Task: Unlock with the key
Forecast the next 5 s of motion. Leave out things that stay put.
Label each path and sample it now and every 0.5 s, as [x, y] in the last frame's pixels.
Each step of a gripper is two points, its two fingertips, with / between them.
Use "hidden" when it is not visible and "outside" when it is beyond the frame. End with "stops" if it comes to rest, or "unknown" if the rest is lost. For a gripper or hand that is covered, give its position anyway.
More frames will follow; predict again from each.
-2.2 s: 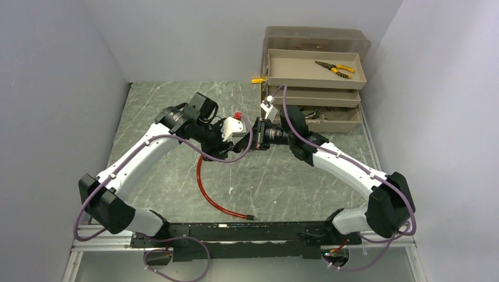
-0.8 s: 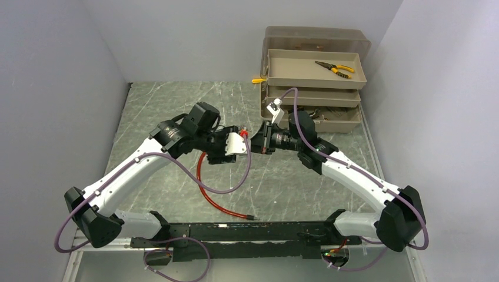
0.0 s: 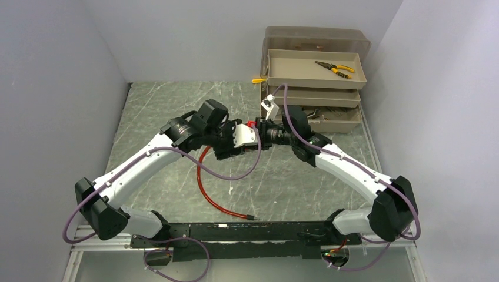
black padlock: hidden hidden [242, 153] [241, 155] [239, 157] [236, 158] [234, 160] [234, 162] stops
robot's left gripper: [235, 139]/[236, 155] [242, 132]/[243, 149] [241, 127]/[243, 155] [232, 136]/[234, 160] [239, 156]/[236, 173] [233, 165]/[233, 166] [234, 163]/[234, 164] [238, 156]/[235, 175] [237, 165]/[236, 167] stops
robot's right gripper: [237, 145]/[240, 145] [236, 144]/[241, 143] [240, 152]/[243, 151] [249, 161]/[251, 158] [243, 163]/[244, 158] [239, 167]/[240, 161] [240, 164]/[242, 158] [239, 162]/[241, 156] [237, 168]/[239, 161] [249, 161]/[251, 147] [247, 160]/[248, 152]

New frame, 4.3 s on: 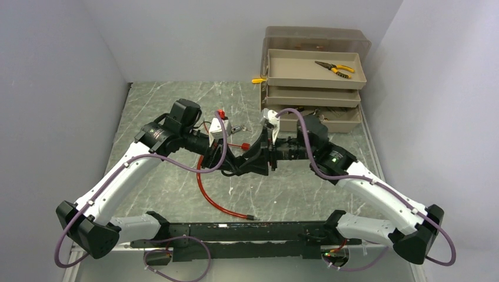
black padlock: [232, 166] [234, 165] [236, 164] [234, 160] [232, 156] [231, 153] [228, 155] [230, 156] [233, 157] [229, 160] [226, 165]
robot's left gripper: [237, 166]/[236, 169] [236, 164]/[235, 167] [235, 163]/[235, 167] [235, 163]/[235, 167] [234, 157]/[233, 161] [227, 151]/[227, 155] [224, 145]/[225, 151] [235, 140]/[235, 140] [229, 139]/[229, 161] [235, 165]/[232, 171] [231, 164]/[230, 173]
robot's right gripper: [240, 167]/[242, 156] [249, 160]/[250, 149] [247, 158]/[249, 150] [248, 156]/[249, 152] [245, 154]/[245, 154] [238, 147]/[238, 147] [236, 144]/[237, 144] [242, 150]/[242, 150] [245, 151]/[246, 151] [234, 152]/[234, 152] [242, 155]/[246, 143]

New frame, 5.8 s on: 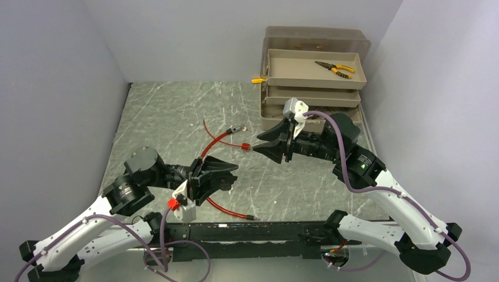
black padlock: [225, 181] [213, 167] [206, 167] [191, 169] [149, 157] [151, 145] [153, 136] [158, 137] [163, 137] [170, 136] [177, 135]
robot's left gripper: [237, 167]/[237, 176] [230, 151]/[233, 161] [229, 152]/[232, 163] [218, 153]/[223, 164] [161, 130]/[173, 140] [104, 107]/[119, 116] [165, 109]/[177, 116] [171, 109]/[182, 117] [176, 111]/[187, 118] [182, 109]/[192, 117] [191, 113]/[200, 121]
robot's right gripper: [253, 147]/[257, 137] [252, 144]/[256, 135] [250, 144]/[254, 134] [250, 141]/[253, 131] [243, 123]/[248, 112] [197, 105]/[197, 104] [169, 131]/[169, 131] [151, 137]/[151, 137] [151, 125]/[151, 124] [153, 124]/[153, 124] [169, 118]/[169, 118]

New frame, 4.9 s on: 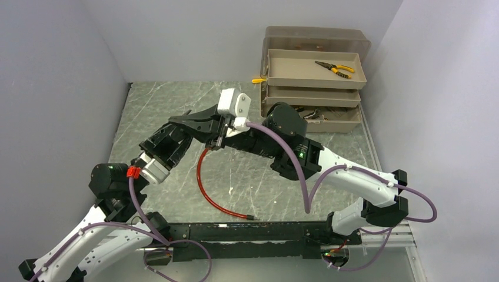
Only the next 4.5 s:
black padlock: [176, 134] [181, 144] [186, 155] [180, 157] [175, 159] [173, 160] stops
small key: hidden hidden [189, 153] [183, 154] [177, 155] hidden hidden hidden hidden hidden
robot's left gripper: [191, 112]/[200, 121] [193, 128]/[200, 139] [208, 142]/[212, 153] [203, 141]/[207, 153] [201, 142]/[205, 153] [199, 142]/[204, 153] [199, 143]/[203, 155] [199, 144]/[204, 156] [200, 146]/[205, 158] [203, 149]/[207, 161]
robot's right gripper: [169, 118]/[169, 118] [199, 119]/[202, 99] [205, 151]/[198, 129] [194, 160]/[188, 144] [179, 159]/[176, 148] [176, 154]/[175, 151] [175, 154]/[174, 154] [175, 156]/[174, 155] [176, 157]/[176, 157] [178, 161]/[178, 160]

